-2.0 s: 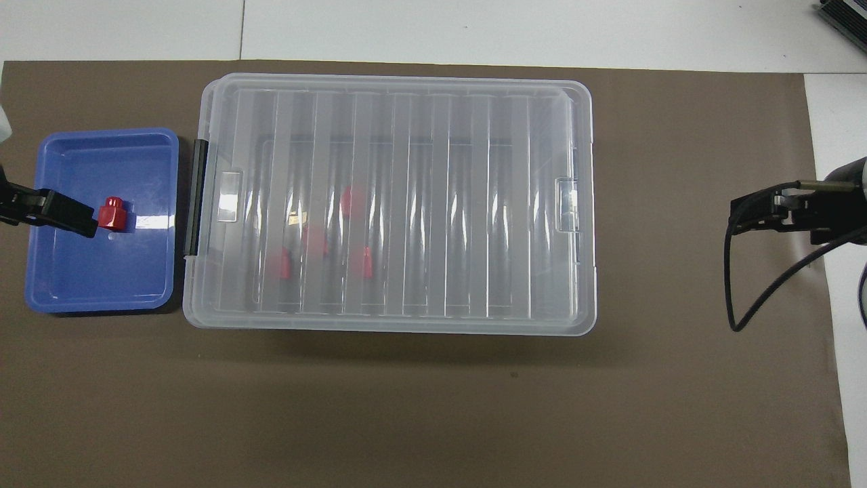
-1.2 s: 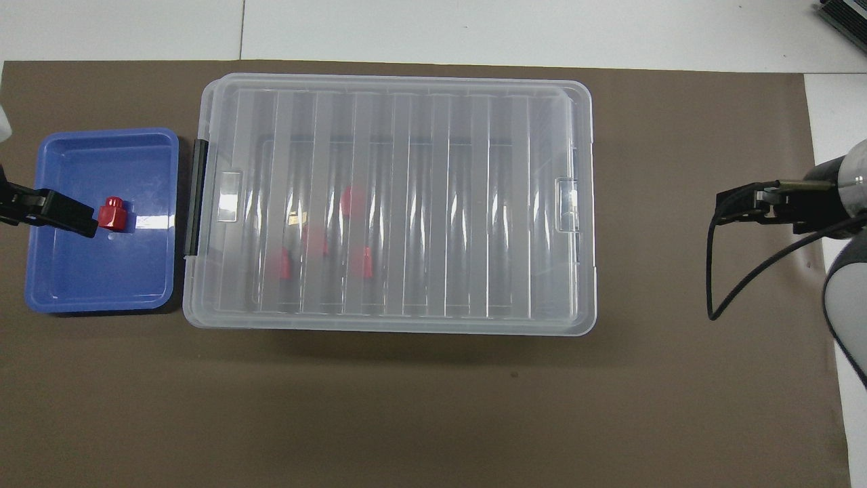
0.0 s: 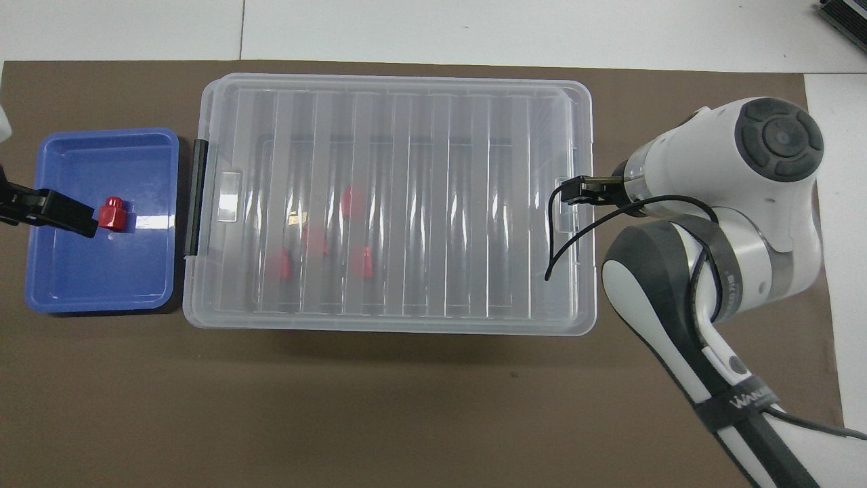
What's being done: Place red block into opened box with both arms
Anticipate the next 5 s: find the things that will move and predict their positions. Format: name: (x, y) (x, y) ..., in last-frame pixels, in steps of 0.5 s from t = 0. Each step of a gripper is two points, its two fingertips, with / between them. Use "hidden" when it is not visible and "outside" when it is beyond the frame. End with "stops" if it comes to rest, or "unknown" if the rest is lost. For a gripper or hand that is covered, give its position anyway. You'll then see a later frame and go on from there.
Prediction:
clear ribbed plastic lid: (393, 203) (393, 203) (413, 203) (456, 204) (506, 205) (534, 206) (542, 206) stops
red block: (112, 214) (112, 214) (112, 214) (112, 214) (112, 214) (112, 214) (112, 214) (112, 214) (112, 214) (111, 213) (79, 206)
robot's left gripper: (87, 227)/(15, 217) (87, 227)/(15, 217) (87, 227)/(15, 217) (87, 227)/(15, 217) (64, 192)/outside (107, 181)/(48, 179) (101, 208)/(48, 203) (124, 210)/(73, 204) (129, 219)/(82, 214) (118, 217)/(99, 215) (88, 204)/(68, 204)
robot's right gripper: (630, 201)/(574, 198) (630, 203)/(575, 200) (654, 198)/(599, 200) (695, 190)/(640, 198) (740, 188)/(686, 203) (767, 189)/(715, 208) (774, 191)/(722, 211) (781, 190)/(728, 210) (798, 204)/(735, 210) (810, 207)/(741, 203) (852, 216)/(775, 208)

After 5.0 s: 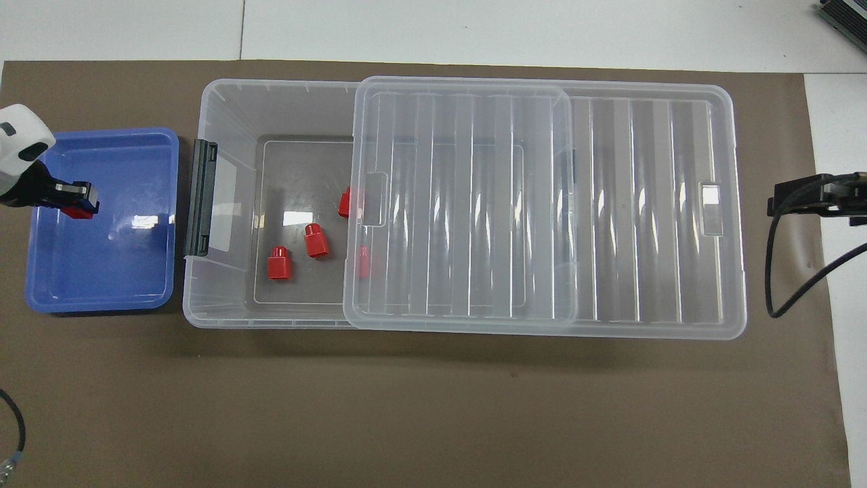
red block: (79, 206) (127, 198) (209, 194) (255, 194) (273, 199) (285, 196) stops
robot's left gripper: (89, 205)/(68, 204) (147, 190)/(124, 199) (228, 175)/(208, 189) (268, 185)/(250, 197) (280, 190)/(263, 200) (292, 187)/(275, 194) (291, 184)/(274, 190) (294, 187)/(277, 192) (295, 187)/(279, 193) (300, 187)/(273, 196) (295, 186)/(263, 196)
robot's right gripper: (851, 216)/(775, 208) (844, 225)/(768, 217) (842, 228)/(766, 220) (840, 228)/(765, 220) (839, 228)/(764, 220) (833, 220)/(760, 212) (830, 214)/(758, 205) (817, 198)/(772, 190) (792, 181)/(792, 181) (777, 185)/(776, 184) (762, 184)/(761, 184)

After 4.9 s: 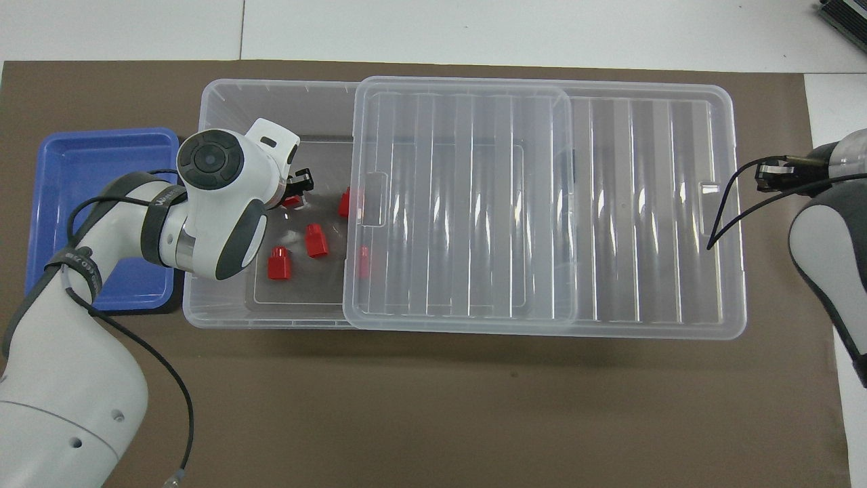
clear ribbed plastic lid: (545, 206) (545, 206) (534, 206) (506, 205) (470, 205) (425, 204) (396, 203) stops
robot's left gripper: (297, 188)/(265, 198) (277, 183)/(241, 196) (225, 200)/(173, 218) (77, 221)/outside (74, 230)/outside (73, 238)/outside (82, 227)/(7, 222) (80, 227)/(5, 221) stops
robot's right gripper: (764, 184)/(763, 184) (753, 185)/(752, 185) (736, 184)/(736, 184) (712, 183)/(712, 183) (669, 188)/(669, 188) (625, 196)/(625, 196) (595, 204)/(594, 204) (603, 203)/(602, 203) (680, 200)/(664, 199) (784, 206)/(716, 198) (832, 216)/(756, 206)

